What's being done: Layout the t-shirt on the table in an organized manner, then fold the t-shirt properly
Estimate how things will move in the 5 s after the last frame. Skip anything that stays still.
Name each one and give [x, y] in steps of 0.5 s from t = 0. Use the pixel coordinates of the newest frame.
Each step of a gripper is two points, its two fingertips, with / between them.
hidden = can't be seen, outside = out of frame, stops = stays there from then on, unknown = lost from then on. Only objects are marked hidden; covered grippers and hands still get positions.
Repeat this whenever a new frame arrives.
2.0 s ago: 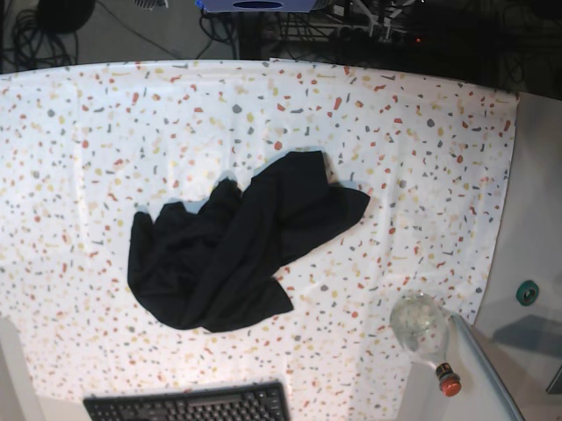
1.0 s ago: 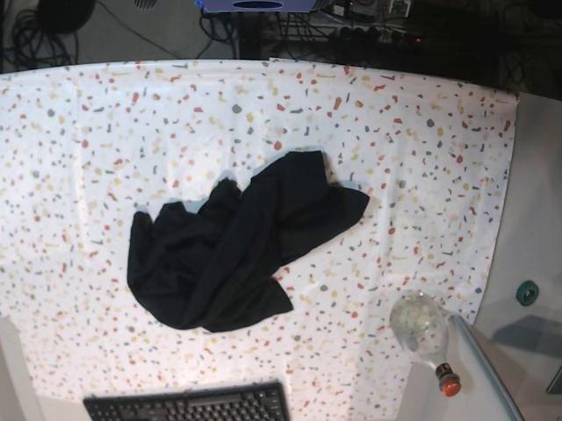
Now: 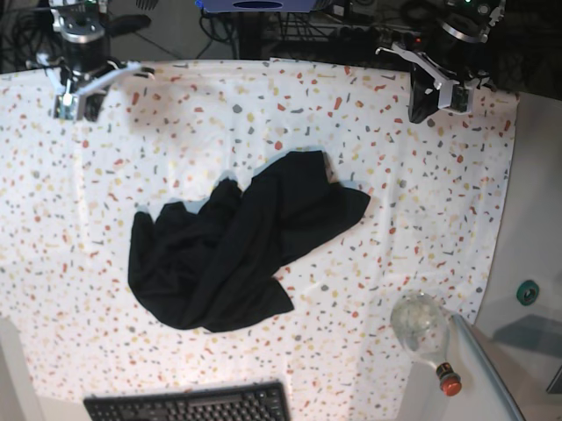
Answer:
black t-shirt: [237, 245] [237, 245] [237, 245] [236, 244] [236, 243] [236, 249] [235, 257] [234, 261] [234, 261] [232, 260] [225, 256]
robot's left gripper: [416, 116]/[416, 116] [521, 106]/[521, 106] [539, 110]/[513, 121] [541, 117]/[514, 128] [540, 117]/[513, 127] [527, 126]/[500, 135] [482, 159]/[449, 161] [441, 209]/[407, 208] [430, 184]/[415, 184] [442, 145]/[406, 149] [389, 137]/[353, 135]
robot's right gripper: [96, 124]/[96, 124] [260, 196]/[235, 206] [258, 213]/[234, 218] [261, 219]/[238, 219] [244, 216]/[222, 214] [256, 296]/[254, 296] [219, 406]/[187, 407] [109, 276]/[79, 266] [126, 250]/[97, 245] [149, 244]/[119, 240] [99, 220]/[98, 220]

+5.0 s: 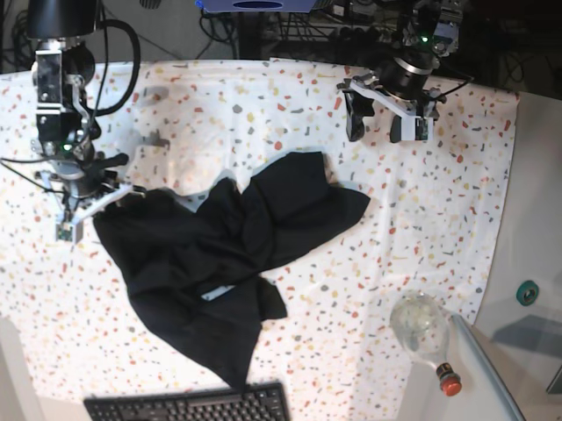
black t-shirt: [225, 256] [167, 235] [133, 246] [124, 244] [124, 244] [124, 239] [127, 223] [128, 216] [128, 215] [132, 215] [162, 215]
robot's left gripper: [389, 137]/[353, 135] [403, 146]/[367, 143] [408, 150]/[372, 147] [410, 154]/[374, 151] [460, 169]/[425, 171] [478, 156]/[444, 160] [480, 169]/[446, 174] [481, 180]/[446, 185] [482, 169]/[448, 174] [482, 165]/[448, 170] [520, 173]/[488, 181]
robot's right gripper: [99, 220]/[98, 220] [28, 258]/[26, 258] outside [13, 298]/outside [211, 212]/[168, 222] [236, 223]/[204, 231] [235, 143]/[224, 149] [158, 213]/[144, 217] [190, 268]/[160, 276] [178, 283]/[177, 283] [287, 347]/[286, 347]

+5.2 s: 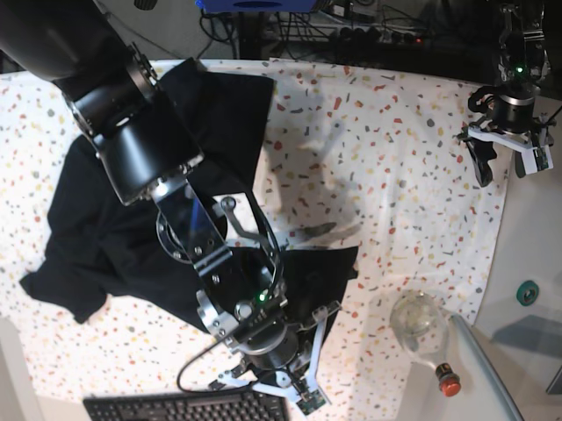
black t-shirt: [180, 215] [177, 212] [177, 212] [177, 212] [176, 213] [175, 214] [180, 219] [195, 238] [210, 255] [207, 253] [205, 251]
robot's left gripper: [518, 173]/[485, 181] [497, 182]/[463, 188] [369, 214]/[338, 222] [327, 247]/[296, 257] [332, 255]/[316, 263] [334, 267]/[320, 275] [308, 312]/[308, 313] [388, 249]/[387, 249] [415, 235]/[414, 235] stops
robot's right gripper: [295, 380]/[294, 380] [266, 397]/[227, 409] [200, 312]/[159, 324] [123, 279]/[83, 280] [125, 265]/[85, 267] [145, 205]/[106, 210] [237, 135]/[204, 150] [116, 175]/[116, 175] [85, 227]/[66, 225] [70, 155]/[46, 148] [103, 152]/[83, 150]

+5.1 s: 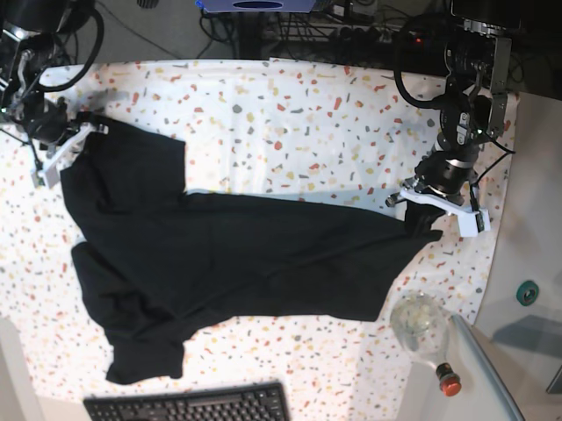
black t-shirt: [205, 251] [196, 313] [188, 374] [148, 376] [176, 286] [190, 250] [189, 245] [187, 244] [186, 239] stops
robot's left gripper: [413, 232]/[412, 232] [399, 273]/[398, 273] outside outside [357, 197]/[356, 197] [373, 177]/[372, 177] [435, 168]/[405, 168] [365, 228]/[365, 228] [387, 193]/[387, 193] [427, 217]/[427, 217] [444, 154]/[412, 166]
robot's right gripper: [99, 150]/[90, 148] [25, 233]/[24, 233] outside outside [17, 175]/[16, 175] [27, 130]/[27, 130] outside [24, 202]/[23, 202] [3, 179]/[3, 179] outside [13, 176]/outside

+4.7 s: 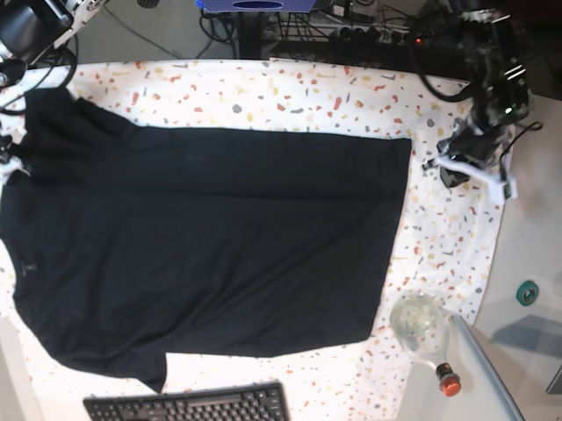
black t-shirt: [187, 235] [187, 235] [187, 235] [189, 227] [203, 201] [228, 242] [228, 272] [225, 284] [225, 284] [225, 284] [239, 275]
robot's left gripper: [457, 178]/[444, 184] [428, 154]/[398, 169] [391, 162]/[384, 166] [395, 160]/[395, 160] [466, 146]/[465, 146] [456, 289]/[455, 290] [417, 395]/[417, 396] [410, 352]/[373, 374] [381, 211]/[343, 224] [358, 201]/[358, 201] [390, 179]/[390, 179]
robot's right gripper: [9, 182]/outside [16, 173]/outside [13, 187]/outside [25, 164]/[24, 163] outside outside [20, 398]/[16, 396] [23, 340]/outside [47, 245]/[16, 237] [47, 219]/[47, 219] [24, 273]/outside

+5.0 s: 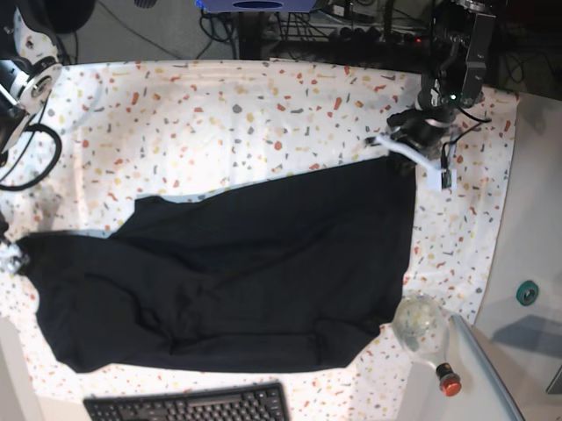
black t-shirt: [239, 275] [239, 275] [240, 273] [242, 270] [256, 264] [259, 264] [257, 265] [256, 265] [256, 265] [271, 275] [273, 276]
robot's left gripper: [390, 179]/[390, 179] [385, 181]/[385, 181] [432, 160]/[432, 160] [401, 207]/[401, 207] [411, 199]/[410, 199] [419, 201]/[419, 201] [462, 208]/[462, 208] [458, 211]/[458, 211] [460, 204]/[460, 204] stops
robot's right gripper: [24, 273]/outside [11, 267]/outside [42, 268]/[17, 242] [32, 234]/[30, 233] [62, 356]/[61, 355] [142, 362]/[119, 355] [138, 222]/[113, 224] [165, 184]/[140, 188] [156, 197]/[154, 197] [211, 280]/[209, 281] [229, 302]/[205, 312]

